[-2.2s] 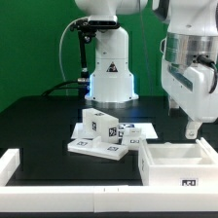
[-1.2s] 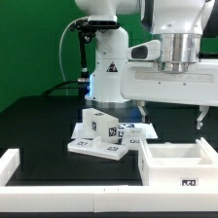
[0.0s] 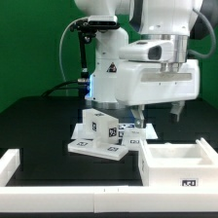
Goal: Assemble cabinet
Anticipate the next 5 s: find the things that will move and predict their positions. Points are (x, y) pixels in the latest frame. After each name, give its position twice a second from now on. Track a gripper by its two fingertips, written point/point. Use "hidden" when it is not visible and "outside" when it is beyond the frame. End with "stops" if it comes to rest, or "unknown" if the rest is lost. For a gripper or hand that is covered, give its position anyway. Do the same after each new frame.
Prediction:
white cabinet door with handle: (134, 138) (134, 138) (134, 138) (134, 138) (134, 138) (134, 138) (134, 138) (134, 138) (134, 138) (135, 139) (142, 133)
gripper: (143, 127)/(172, 123) (151, 129)/(154, 120) (152, 132)/(137, 120) (144, 132)/(134, 120) (138, 132)/(131, 119) (139, 135)/(137, 120) (137, 136)/(136, 121) (133, 142)/(133, 128) (133, 141)/(134, 131) (134, 136)/(134, 135) (149, 125)/(150, 124)

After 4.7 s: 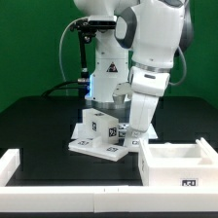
white cabinet door with handle: (136, 139) (147, 130) (158, 124) (158, 124) (155, 124) (159, 123) (171, 120) (178, 120) (177, 122) (174, 124) (173, 127)
gripper: (138, 134)/(138, 133) (146, 125)/(148, 124) (155, 119)/(158, 119) (164, 119)/(166, 120) (151, 118)/(153, 119) (158, 117)/(158, 118) (170, 115)/(170, 116) (180, 114)/(181, 116) (176, 116)/(177, 117) (177, 118)/(178, 119) (172, 118)/(173, 119)

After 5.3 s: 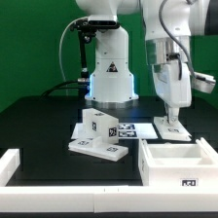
white cabinet door with handle: (172, 129) (177, 129) (177, 129) (178, 129) (181, 133) (180, 134) (189, 144) (196, 153) stops
gripper: (173, 121)/(173, 122) (178, 124)/(179, 124) (176, 122)/(177, 123) (180, 123)/(180, 124) (182, 127)/(183, 127) (181, 128)/(182, 129) (190, 136)/(191, 137) (198, 147)/(199, 148) (198, 147)/(199, 148) (189, 129)/(199, 138) (174, 116)/(185, 125)

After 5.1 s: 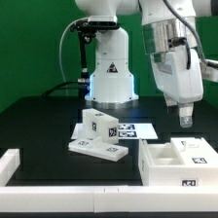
white cabinet door with handle: (98, 149) (98, 149) (98, 149) (98, 149) (98, 149) (98, 149) (98, 149) (98, 149) (99, 149) (110, 142) (123, 136)
gripper: (174, 116)/(185, 125) (139, 114)/(163, 120) (127, 118)/(156, 122) (102, 122)/(132, 127) (84, 126)/(117, 130) (82, 128)/(114, 134) (81, 136)/(110, 144) (87, 138)/(104, 143) (94, 140)/(96, 140) (103, 136)/(105, 136) (120, 118)/(123, 118)

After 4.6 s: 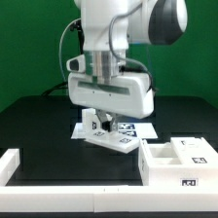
white cabinet door with handle: (113, 140) (125, 135) (138, 130) (149, 125) (147, 127) (149, 125) (154, 124) (152, 124) (151, 125) (149, 124) (151, 124)
gripper: (108, 131)/(110, 131) (125, 116)/(127, 117) (138, 118)/(140, 118) (144, 114)/(145, 115) (143, 116)/(143, 117) (145, 114)/(145, 115) (150, 113)/(151, 114) (149, 114)/(150, 115) (147, 114)/(148, 115) stops

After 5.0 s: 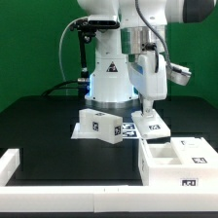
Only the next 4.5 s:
white cabinet door with handle: (151, 124) (152, 129) (153, 135) (157, 141) (161, 146) (161, 150) (163, 153) stops
gripper: (146, 113)/(147, 114) (148, 118)/(148, 119) (150, 124)/(150, 125) (149, 128)/(150, 128) (157, 134)/(158, 134) (158, 138)/(159, 139) (161, 141)/(161, 142) (163, 131)/(166, 134) (162, 114)/(171, 122) (161, 114)/(171, 124)

